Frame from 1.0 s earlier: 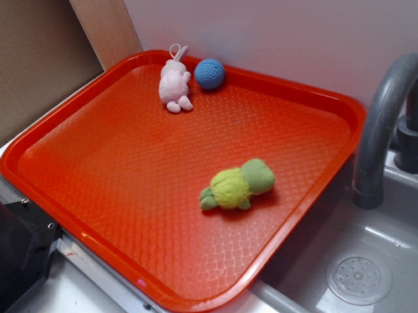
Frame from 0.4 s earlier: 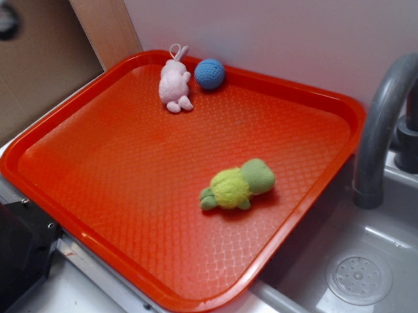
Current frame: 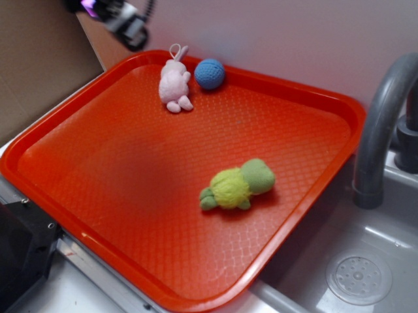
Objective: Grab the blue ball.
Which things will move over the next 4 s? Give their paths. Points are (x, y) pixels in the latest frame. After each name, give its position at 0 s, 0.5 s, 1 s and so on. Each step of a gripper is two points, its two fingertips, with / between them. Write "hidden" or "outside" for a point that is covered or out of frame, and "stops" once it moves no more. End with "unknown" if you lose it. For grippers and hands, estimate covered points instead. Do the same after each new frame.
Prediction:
blue ball: (210, 74) (210, 74) (210, 74) (210, 74) (207, 74) (210, 73) (206, 75) (146, 29) (110, 1)
pink plush bunny: (175, 83) (175, 83) (175, 83) (176, 82) (174, 83) (176, 84) (175, 83) (171, 88) (169, 90)
black robot gripper: (73, 8)/(137, 46) (141, 53)/(186, 83) (162, 67)/(200, 95) (166, 68)/(204, 95) (180, 76)/(216, 100) (190, 75)/(224, 96) (185, 78)/(217, 96) outside outside

